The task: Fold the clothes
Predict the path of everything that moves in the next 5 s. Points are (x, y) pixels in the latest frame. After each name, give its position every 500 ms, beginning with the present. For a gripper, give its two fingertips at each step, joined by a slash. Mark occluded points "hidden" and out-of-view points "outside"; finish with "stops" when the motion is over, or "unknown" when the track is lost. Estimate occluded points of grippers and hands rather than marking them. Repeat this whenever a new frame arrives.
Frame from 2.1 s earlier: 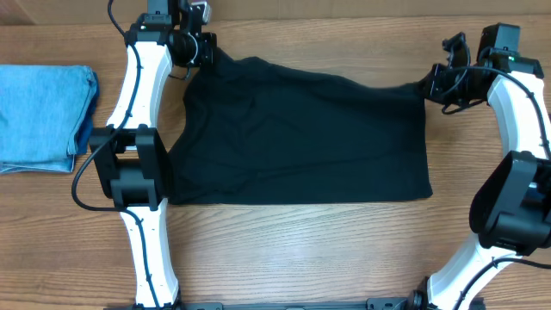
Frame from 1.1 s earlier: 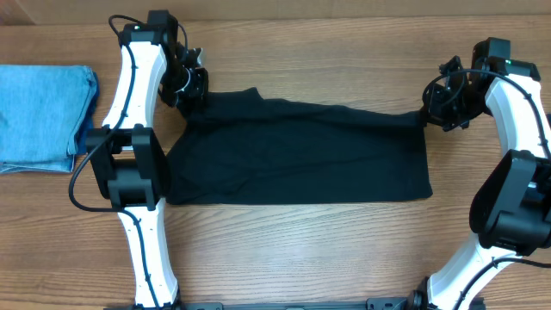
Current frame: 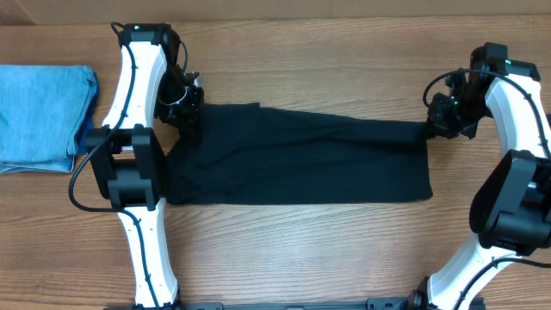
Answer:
robot's left gripper: (195, 130)/(199, 130) (192, 130)/(199, 129) (200, 129)/(209, 128) (203, 142)/(211, 140) (209, 135)/(216, 133) (212, 134)/(214, 133) (206, 141)/(206, 141) (206, 141)/(206, 141) (205, 141)/(206, 141) (199, 142)/(199, 142) (191, 143)/(191, 143)
robot's right gripper: (427, 131)/(428, 131) (428, 133)/(430, 133) (428, 134)/(431, 136) (426, 133)/(444, 141) (405, 138)/(431, 150) (406, 142)/(429, 153) (412, 143)/(426, 150) (418, 137)/(435, 146) (415, 150)/(417, 151) (424, 148)/(425, 149) (424, 138)/(437, 146)

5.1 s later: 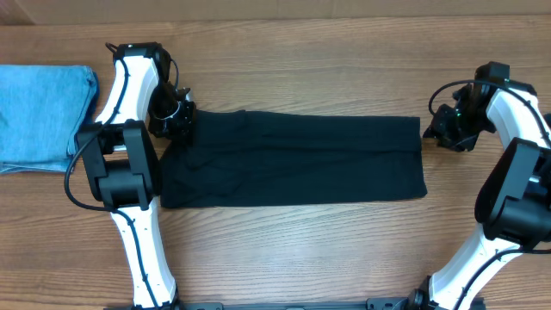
black garment: (292, 158) (292, 158) (292, 158) (292, 158) (292, 158) (292, 158) (292, 158) (292, 158) (295, 158) (309, 156) (322, 153)
robot's left gripper: (190, 143)/(191, 143) (190, 143)/(198, 141) (189, 104)/(198, 102) (169, 40)/(181, 40) (100, 13)/(126, 13) (52, 20)/(94, 16) (20, 25)/(101, 16) stops
robot's right gripper: (424, 136)/(437, 144) (413, 130)/(425, 139) (414, 112)/(428, 121) (407, 111)/(423, 120) (394, 111)/(411, 118) (411, 84)/(437, 89) (424, 99)/(453, 114) (397, 135)/(398, 136) (391, 138)/(392, 138) (391, 143)/(393, 144) (430, 132)/(433, 134)

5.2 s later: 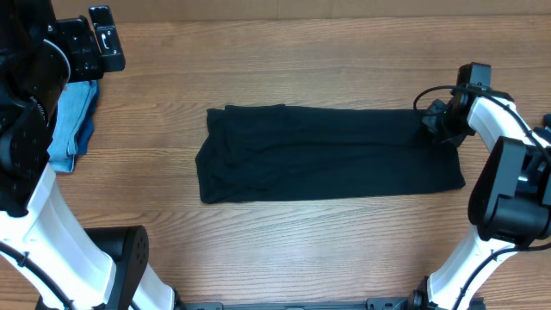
robot's right gripper: (425, 129)/(431, 133) (415, 112)/(433, 126) (463, 118)/(478, 138) (482, 130)/(499, 157) (459, 137)/(474, 160) (451, 132)/(463, 152) (446, 131)/(455, 150) (439, 131)/(447, 149) (438, 131)/(446, 149) (418, 131)/(430, 145) (434, 139)/(439, 148)

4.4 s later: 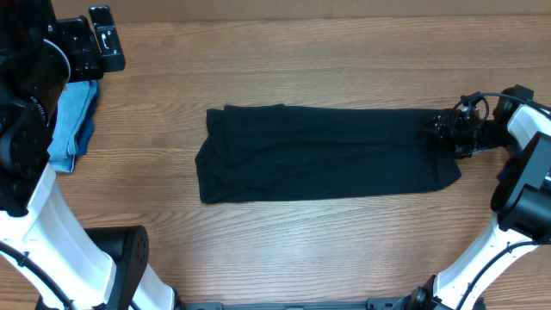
black garment: (327, 152) (328, 152) (328, 152) (328, 152) (325, 152) (322, 151) (316, 151) (296, 150) (277, 151) (266, 149) (263, 151)
robot's right gripper: (417, 131)/(430, 145) (432, 137)/(439, 148) (435, 142)/(439, 148) (436, 144)/(438, 147) (415, 140)/(416, 140) (425, 123)/(425, 124) (402, 127)/(402, 127) (357, 121)/(357, 121) (310, 115)/(310, 115) (264, 114)/(264, 114) (230, 133)/(230, 133)

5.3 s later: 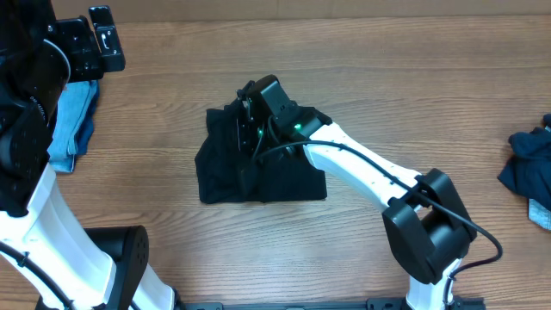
robot's right gripper: (231, 139)/(231, 139) (218, 137)/(228, 138) (213, 141)/(227, 140) (245, 158)/(247, 158) (243, 174)/(243, 174) (220, 205)/(221, 205) (234, 191)/(234, 190) (274, 119)/(277, 119) (323, 113)/(343, 118) (317, 137)/(336, 143) (307, 142)/(321, 149)

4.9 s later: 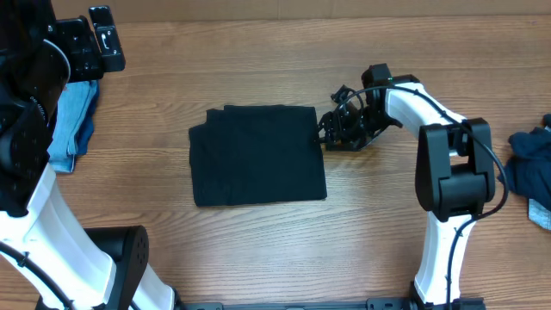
black garment: (258, 155) (258, 155) (257, 156) (258, 155) (259, 155) (281, 151) (309, 146) (318, 142) (308, 143) (288, 142) (282, 142)
robot's right gripper: (309, 142)/(324, 149) (302, 142)/(313, 149) (299, 149)/(305, 151) (303, 142)/(322, 152) (291, 142)/(309, 151) (308, 147)/(312, 150) (350, 144)/(351, 145) (361, 132)/(361, 133) (330, 131)/(331, 131) (293, 130)/(293, 130) (283, 133)/(283, 133)

